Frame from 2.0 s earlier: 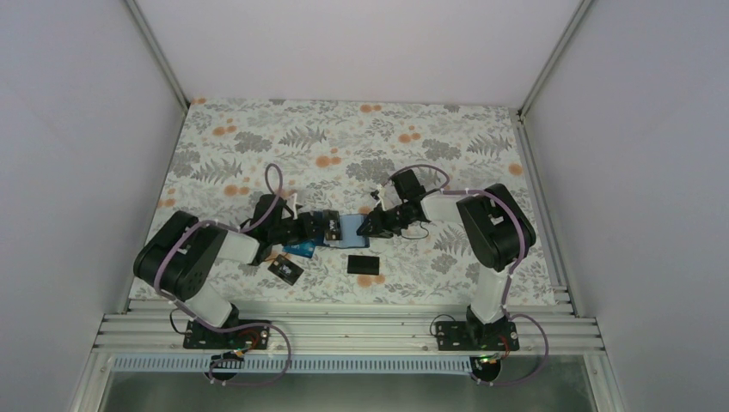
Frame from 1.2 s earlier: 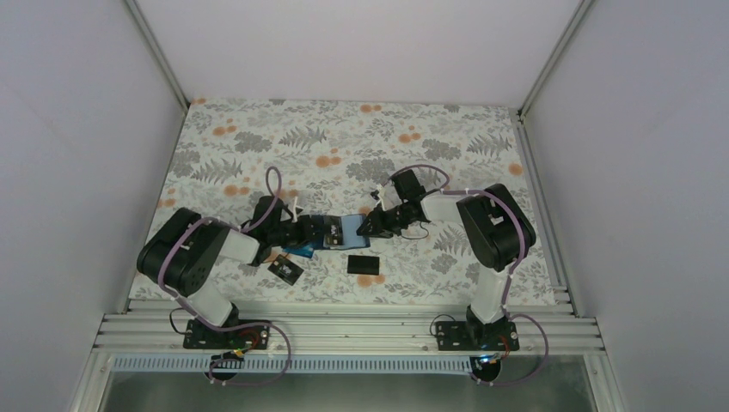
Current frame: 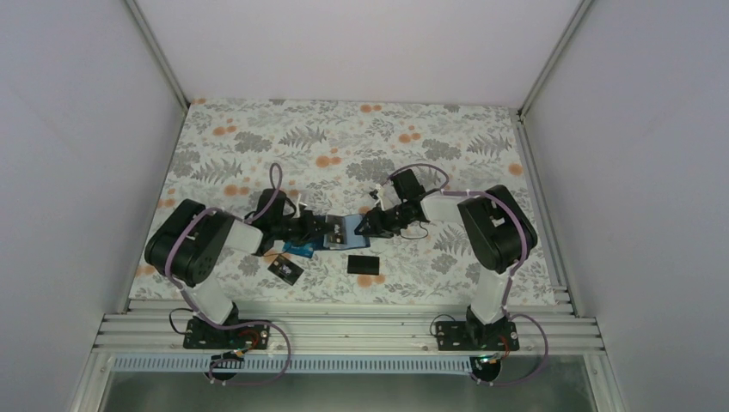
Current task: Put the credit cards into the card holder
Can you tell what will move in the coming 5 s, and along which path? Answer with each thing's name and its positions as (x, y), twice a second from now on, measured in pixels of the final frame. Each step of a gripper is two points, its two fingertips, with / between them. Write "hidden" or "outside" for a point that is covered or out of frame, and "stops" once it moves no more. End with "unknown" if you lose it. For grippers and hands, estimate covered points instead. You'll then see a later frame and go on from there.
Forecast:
black card with printed logo: (335, 231) (338, 229) (342, 229) (346, 229) (348, 229) stops
robot's left gripper: (331, 228)/(331, 228) (335, 228)/(335, 228) (338, 228)/(338, 228) (342, 228)/(342, 228) (344, 228)/(344, 228) (346, 228)/(346, 228) (350, 228)/(350, 228) (351, 228)/(351, 227) (343, 227)/(349, 225) (340, 220)/(344, 220) (345, 225)/(345, 225)
robot's right gripper: (357, 233)/(364, 234) (364, 231)/(373, 232) (374, 233)/(375, 233) (371, 235)/(371, 235) (370, 236)/(371, 236) (370, 236)/(371, 236) (370, 236)/(370, 236) (370, 236)/(370, 236) (369, 236)/(370, 236) (371, 236)/(373, 236) (365, 231)/(371, 232)

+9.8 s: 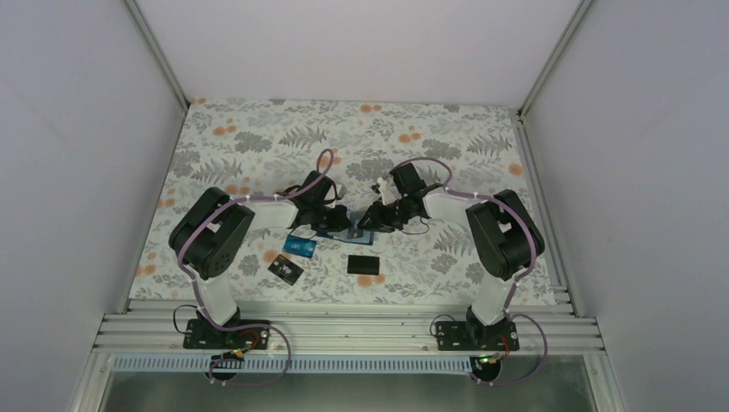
robot's left gripper: (350, 225)/(350, 225) (349, 226)/(349, 226) (343, 219)/(343, 219) (321, 219)/(321, 219) (305, 220)/(305, 220) (298, 222)/(299, 222) (305, 229)/(309, 229) (311, 258)/(318, 259) (317, 277)/(327, 278) stops
robot's right gripper: (358, 227)/(364, 228) (351, 225)/(357, 226) (344, 226)/(351, 227) (329, 229)/(339, 230) (314, 225)/(326, 225) (309, 214)/(321, 214) (333, 224)/(346, 222) (354, 252)/(368, 251) (349, 263)/(362, 259) stops

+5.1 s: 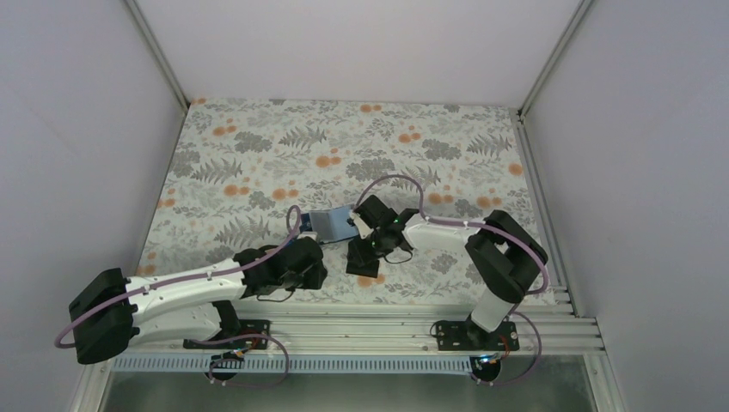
plain black card: (362, 266) (343, 273) (343, 273) (343, 276) (346, 292) (346, 292) (346, 292) (346, 293) (346, 293) (344, 291) (350, 252)
robot's left gripper: (314, 272)/(325, 273) (314, 273)/(325, 273) (313, 271)/(325, 271) (313, 270)/(324, 270) (313, 271)/(324, 271) (322, 275)/(333, 276) (336, 273)/(345, 274) (339, 277)/(346, 278) (340, 281)/(345, 281) (341, 280)/(346, 281) (334, 259)/(341, 260)
robot's right gripper: (349, 260)/(362, 255) (343, 277)/(355, 271) (340, 259)/(354, 254) (334, 262)/(345, 259) (334, 278)/(345, 274) (339, 274)/(353, 271) (355, 307)/(370, 309) (348, 309)/(363, 312) (345, 311)/(357, 314) (348, 307)/(349, 308) (348, 273)/(349, 274)

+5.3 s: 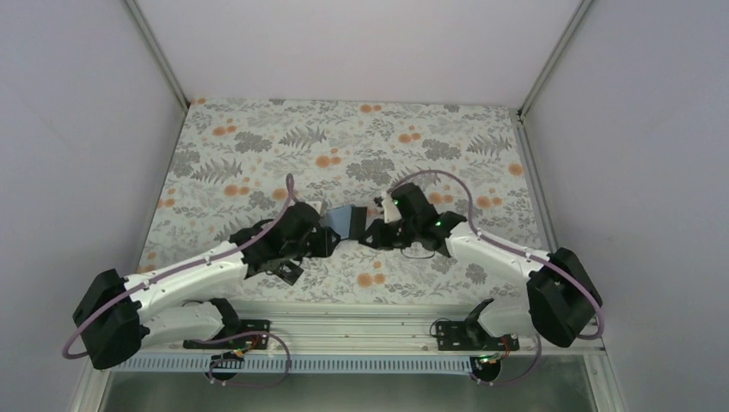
plain black card: (358, 223) (371, 190) (359, 182) (351, 191) (345, 198) (340, 205) (324, 219) (320, 219) (318, 223) stops
robot's left gripper: (329, 238)/(339, 238) (326, 203)/(336, 203) (331, 188)/(338, 190) (335, 190)/(338, 193) (337, 194)/(338, 194) (333, 203)/(333, 203) (318, 218)/(318, 218) stops
robot's right gripper: (360, 241)/(361, 241) (373, 208)/(374, 208) (364, 203)/(364, 202) (357, 212)/(357, 212) (353, 215)/(353, 215) (350, 213)/(354, 208) (355, 206)/(364, 205) (358, 211)/(367, 211) (357, 215)/(366, 215) stops

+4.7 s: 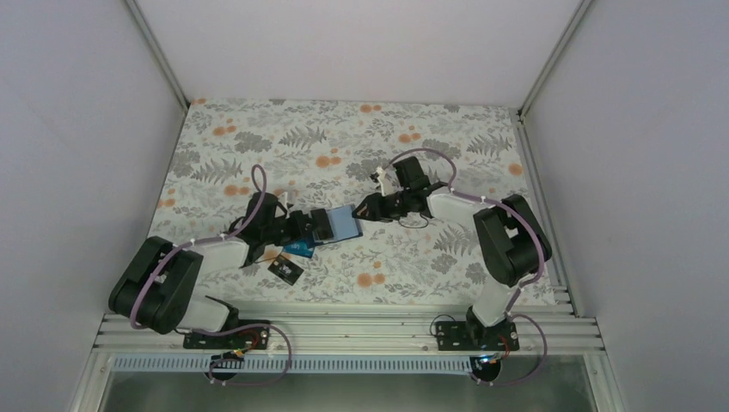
robot's left gripper: (317, 223)/(317, 223) (318, 224)/(318, 224) (321, 223)/(321, 223) (322, 223)/(322, 223) (322, 224)/(322, 224) (318, 224)/(318, 224) (322, 225)/(322, 225) (324, 228)/(324, 228) (328, 227)/(328, 227) stops
robot's right gripper: (354, 214)/(362, 215) (353, 217)/(360, 218) (352, 222)/(359, 224) (352, 225)/(358, 226) stops

